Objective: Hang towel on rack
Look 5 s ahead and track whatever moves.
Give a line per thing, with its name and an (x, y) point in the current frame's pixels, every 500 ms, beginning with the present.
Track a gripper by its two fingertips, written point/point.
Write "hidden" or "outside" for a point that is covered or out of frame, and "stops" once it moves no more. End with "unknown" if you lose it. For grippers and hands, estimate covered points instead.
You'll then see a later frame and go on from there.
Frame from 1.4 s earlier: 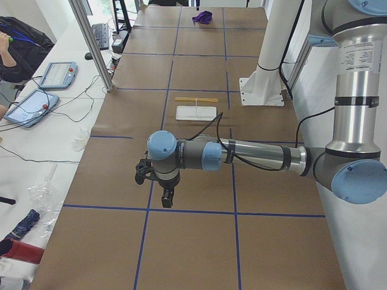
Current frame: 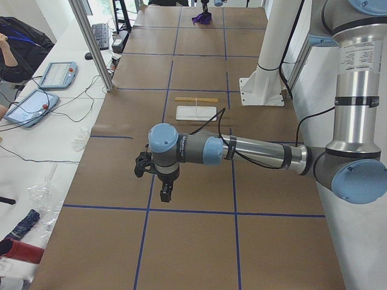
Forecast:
purple towel: (203, 18) (185, 17) (167, 16) (149, 15) (149, 27) (159, 37) (177, 47) (180, 50) stops
robot's left gripper: (168, 199)/(173, 178) (163, 190)/(169, 169) (149, 178)/(158, 159) (137, 167)/(145, 148) (135, 141)/(140, 121) (146, 103)/(146, 84) (163, 73)/(158, 56) (173, 64)/(166, 48) (174, 59)/(168, 44) (171, 60)/(166, 45) (169, 59)/(165, 47)
robot's right gripper: (205, 19)/(204, 16) (194, 11)/(194, 11) outside (150, 11)/(150, 10) (151, 23)/(151, 23) (167, 36)/(167, 36) (180, 45)/(180, 45) stops

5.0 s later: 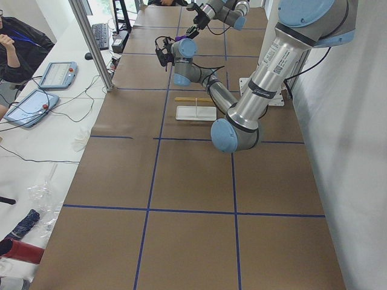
purple towel: (181, 51) hidden hidden hidden (175, 72) (179, 69) (186, 64) (192, 76) (193, 87) (193, 99) (192, 104)
robot's left gripper: (169, 59)/(165, 47) (167, 55)/(166, 53) (165, 53)/(165, 53) (165, 53)/(165, 53) (166, 50)/(166, 50) (173, 39)/(172, 39) (180, 42)/(180, 41) (188, 56)/(188, 56) (192, 79)/(192, 78) (189, 100)/(189, 100) (186, 116)/(186, 116)
robot's right gripper: (183, 44)/(182, 44) (183, 45)/(182, 44) (183, 44)/(183, 44) (187, 42)/(183, 41) (189, 37)/(184, 36) (182, 25)/(178, 23) (178, 18)/(175, 14) (178, 18)/(174, 12) stops

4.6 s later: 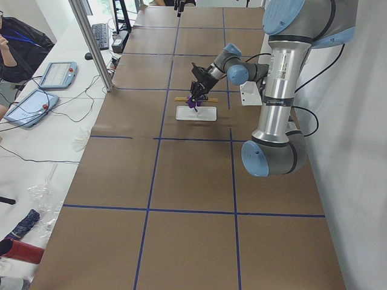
purple towel: (193, 101) (192, 105) stops
robot's left gripper: (189, 103)/(189, 103) (186, 118)/(186, 118) (188, 123)/(183, 114) (181, 123)/(179, 114) (165, 128)/(169, 119) (152, 148)/(160, 135) (154, 185)/(163, 167) (168, 210)/(174, 189) (171, 214)/(176, 193) (169, 212)/(174, 191) (167, 210)/(173, 189)
robot's right gripper: (178, 17)/(175, 11) (178, 17)/(175, 11) (178, 15)/(175, 9) (182, 7)/outside (187, 1)/outside (194, 2)/outside (191, 3)/outside (192, 4)/(191, 1) (194, 4)/(193, 1) (192, 3)/outside (190, 2)/outside

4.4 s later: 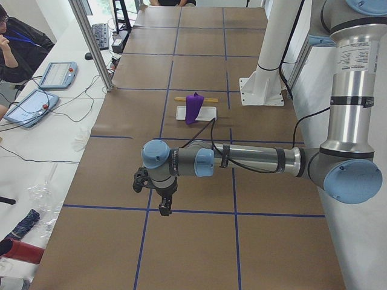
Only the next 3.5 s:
robot's left gripper: (169, 212)/(174, 191) (168, 210)/(173, 190) (166, 209)/(172, 188) (164, 202)/(167, 182) (161, 200)/(165, 179) stops

